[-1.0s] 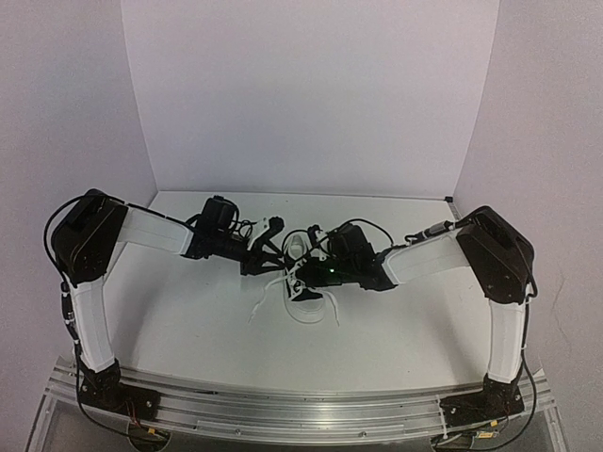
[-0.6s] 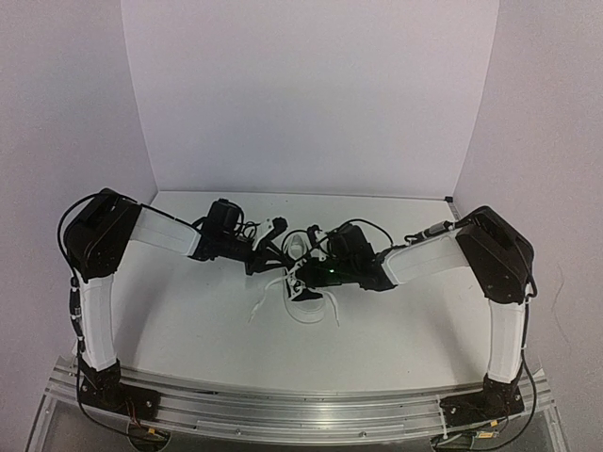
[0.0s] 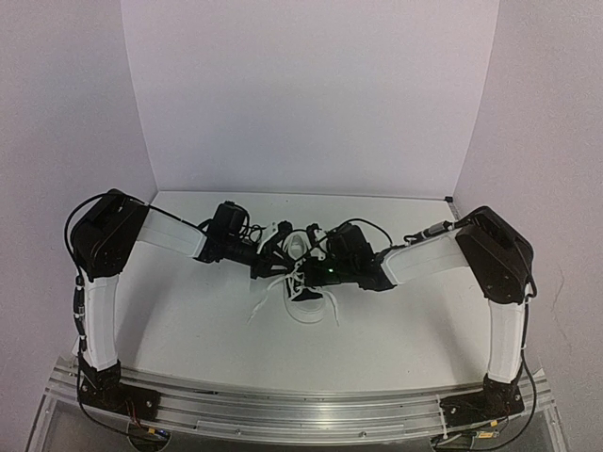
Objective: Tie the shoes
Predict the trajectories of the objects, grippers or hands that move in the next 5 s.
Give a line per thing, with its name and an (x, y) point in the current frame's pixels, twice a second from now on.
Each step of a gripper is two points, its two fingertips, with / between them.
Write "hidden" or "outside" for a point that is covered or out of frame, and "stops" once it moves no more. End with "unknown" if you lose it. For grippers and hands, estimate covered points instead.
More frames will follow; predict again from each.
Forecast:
robot's left gripper: (292, 263)/(293, 270) (291, 268)/(292, 274) (291, 268)/(292, 274) (292, 271)/(292, 271) (289, 269)/(289, 270) (289, 264)/(289, 264) (288, 265)/(288, 265) (288, 263)/(288, 263) (287, 260)/(287, 260) (283, 254)/(283, 254) (282, 248)/(282, 248)
robot's right gripper: (298, 272)/(298, 272) (296, 272)/(297, 272) (295, 273)/(295, 273) (294, 276)/(294, 276) (297, 274)/(300, 274) (300, 265)/(309, 264) (296, 263)/(309, 261) (289, 269)/(296, 269) (298, 275)/(298, 275) (306, 283)/(306, 283) (312, 292)/(312, 292)

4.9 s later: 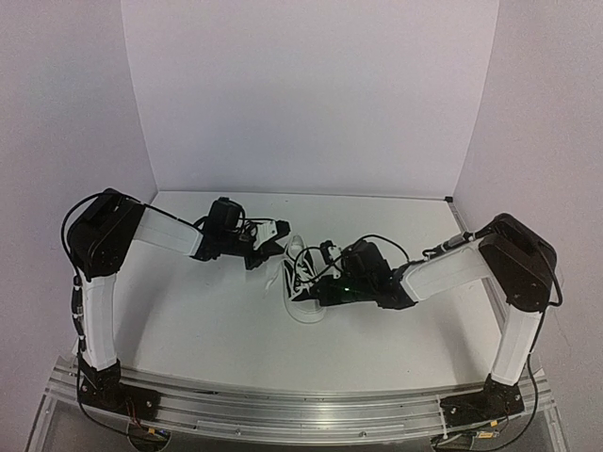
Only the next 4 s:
robot's left gripper: (281, 250)/(281, 251) (281, 248)/(281, 248) (281, 247)/(281, 248) (281, 245)/(281, 246) (281, 245)/(281, 246) (278, 241)/(278, 242) (264, 236)/(272, 267) (206, 204)/(230, 224) (121, 242)/(152, 240)
robot's right gripper: (311, 291)/(311, 291) (315, 293)/(315, 292) (317, 297)/(317, 297) (317, 298)/(317, 298) (315, 300)/(315, 300) (309, 297)/(321, 296) (363, 224)/(382, 229) (433, 210)/(452, 223) (463, 240)/(481, 255)

